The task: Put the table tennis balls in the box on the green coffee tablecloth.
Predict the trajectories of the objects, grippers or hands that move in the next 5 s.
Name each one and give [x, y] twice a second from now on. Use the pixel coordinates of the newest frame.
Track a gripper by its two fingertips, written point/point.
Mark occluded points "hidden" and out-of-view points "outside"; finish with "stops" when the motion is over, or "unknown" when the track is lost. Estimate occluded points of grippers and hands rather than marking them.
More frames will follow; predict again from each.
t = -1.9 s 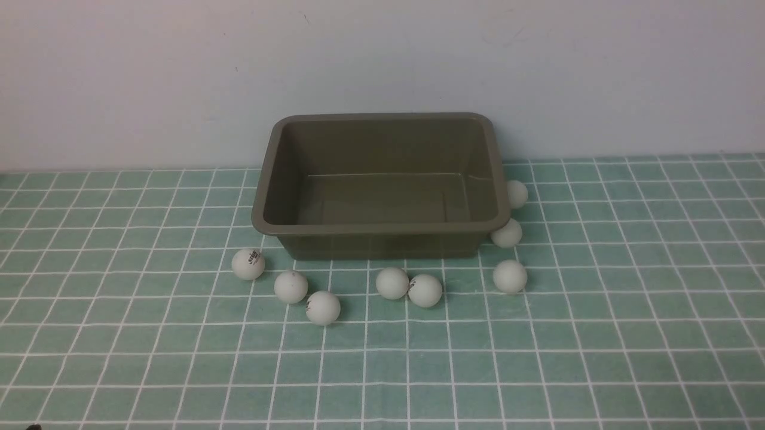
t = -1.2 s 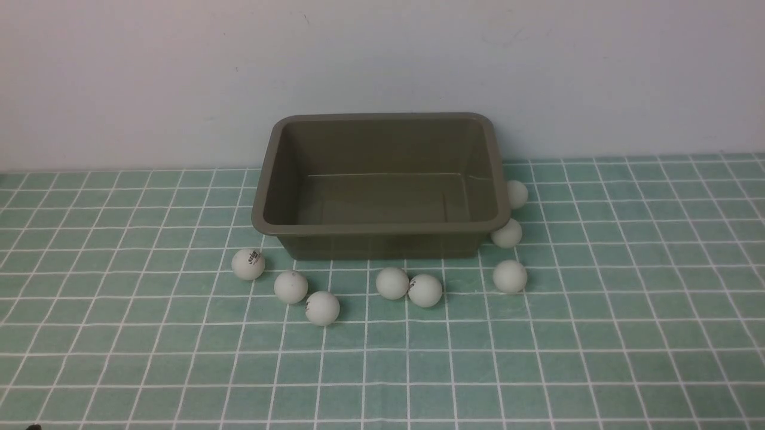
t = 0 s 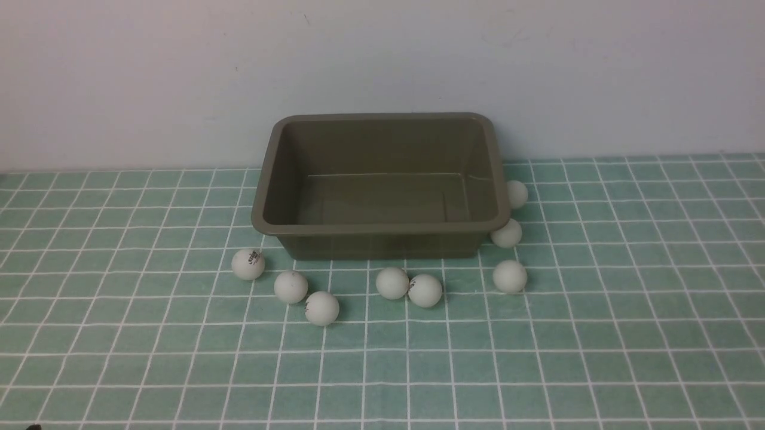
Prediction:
robot's left gripper: outside outside [27, 416]/[53, 407] [37, 408]/[58, 397] [59, 375]/[90, 380] [64, 280]/[109, 294] [135, 227]/[174, 237] [192, 230]/[218, 244] [214, 236]/[237, 247] [244, 255]/[264, 270] [214, 224]/[232, 239]
robot's right gripper: outside outside outside outside outside outside [714, 308]/[761, 279] [692, 304]/[735, 275] stops

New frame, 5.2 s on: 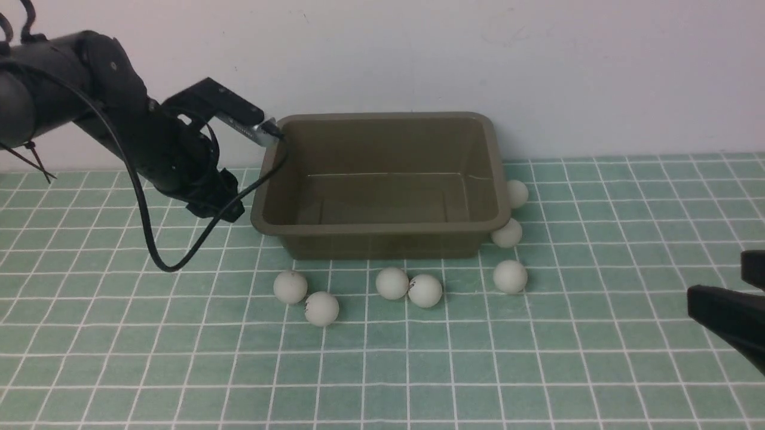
robot's left gripper: [225, 191]/[245, 206] [306, 169]/[322, 184] [285, 148]/[315, 171] [219, 29]/[249, 51] [173, 140]/[183, 146] [133, 162]/[136, 164] [155, 153]/[158, 154] [169, 145]/[172, 146] stops
robot's right gripper: [694, 301]/[737, 272] [693, 301]/[737, 271] [697, 294]/[741, 264] [702, 282]/[748, 250] [702, 267]/[749, 235] [694, 268]/[740, 236] [632, 279]/[666, 259] [561, 231]/[588, 215] [519, 280]/[548, 267] [496, 277]/[525, 264] [494, 277]/[521, 266]

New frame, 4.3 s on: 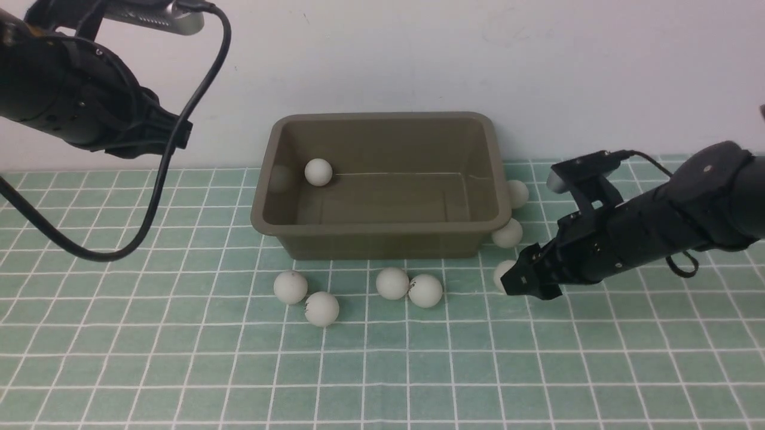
white table tennis ball: [510, 277] [510, 277] [499, 243] [488, 210] [472, 191] [424, 212] [344, 173] [344, 174] [369, 177] [393, 176] [416, 176]
robot's left gripper: [166, 140]/[173, 142] [166, 145]/[173, 147] [166, 145]/[173, 147] [166, 145]/[173, 147] [166, 144]/[173, 147] [166, 142]/[173, 144] [167, 141]/[174, 143] [179, 140]/[186, 142] [180, 138]/[187, 140] [180, 132]/[187, 133] [183, 131]/[190, 132]
robot's right gripper: [505, 285]/[534, 271] [493, 279]/[521, 267] [499, 274]/[518, 266] [525, 224]/[546, 215] [464, 181]/[483, 171] [477, 156]/[508, 135] [549, 151]/[577, 143] [519, 161]/[540, 154] [511, 182]/[531, 176] [501, 198]/[520, 192] [507, 196]/[525, 190]

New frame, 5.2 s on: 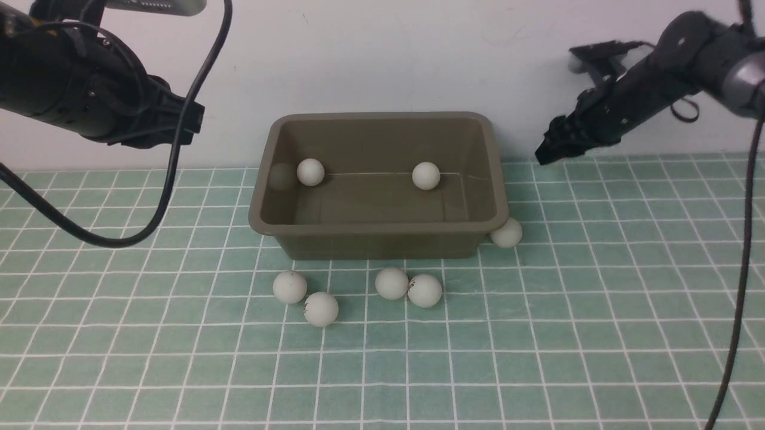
white table tennis ball: [426, 176] [422, 176] [406, 176] [397, 177] [404, 177] [408, 177] stops
white table tennis ball: hidden [473, 96] [430, 213] [409, 203] [390, 193] [387, 193] [385, 192] [391, 196] [398, 198] stops
robot's left gripper: [184, 131]/[191, 132] [184, 129]/[191, 131] [185, 131]/[191, 132] [184, 123]/[191, 124] [183, 113]/[190, 114] [183, 110]/[190, 111] [182, 109]/[191, 111] [163, 57]/[205, 73] [123, 6]/[169, 26] [131, 16]/[175, 36] [132, 18]/[176, 38]
robot's right gripper: [535, 169]/[554, 163] [472, 97]/[488, 95] [432, 171]/[454, 158] [551, 24]/[581, 11] outside outside outside outside outside outside outside

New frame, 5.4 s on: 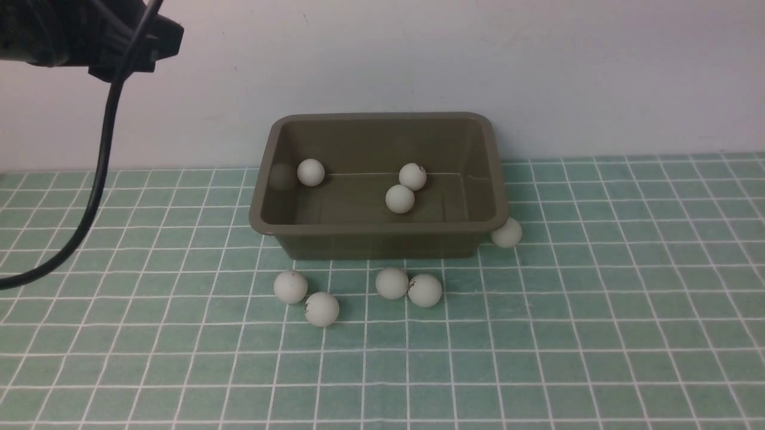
white table tennis ball: [507, 233] [507, 233] [507, 233] [507, 233] [507, 233] [507, 233] [507, 233] [507, 233] [520, 212] [542, 178] [506, 136]
robot's left gripper: [140, 21]/[184, 39] [146, 38]/[188, 57] stops
robot's right gripper: [628, 117]/[664, 94] [552, 198]/[576, 176] [545, 186]/[563, 177] [535, 206]/[550, 198] [536, 226]/[550, 212] [518, 219]/[529, 197] [509, 234]/[521, 213] [504, 235]/[516, 215] [491, 233]/[503, 213] [504, 220]/[516, 205] [487, 145]/[500, 133]

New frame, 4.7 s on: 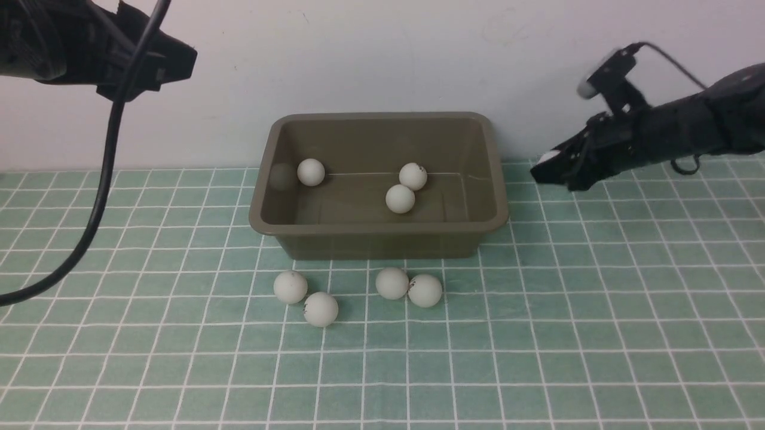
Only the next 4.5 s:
white table tennis ball: [551, 165] [488, 170] [459, 217] [452, 200] [450, 182] [454, 178] [454, 182] [455, 192] [455, 203] [453, 202]
robot's left gripper: [147, 42]/[189, 61] [148, 45]/[189, 64] [152, 59]/[192, 78] [155, 85]/[194, 105] stops
robot's right gripper: [535, 167]/[549, 153] [454, 178]/[466, 161] [488, 94]/[515, 69] outside [510, 193]/[537, 163] [469, 274]/[503, 252] [440, 292]/[474, 288] [418, 283]/[451, 279] [414, 292]/[445, 287] [407, 286]/[438, 281]

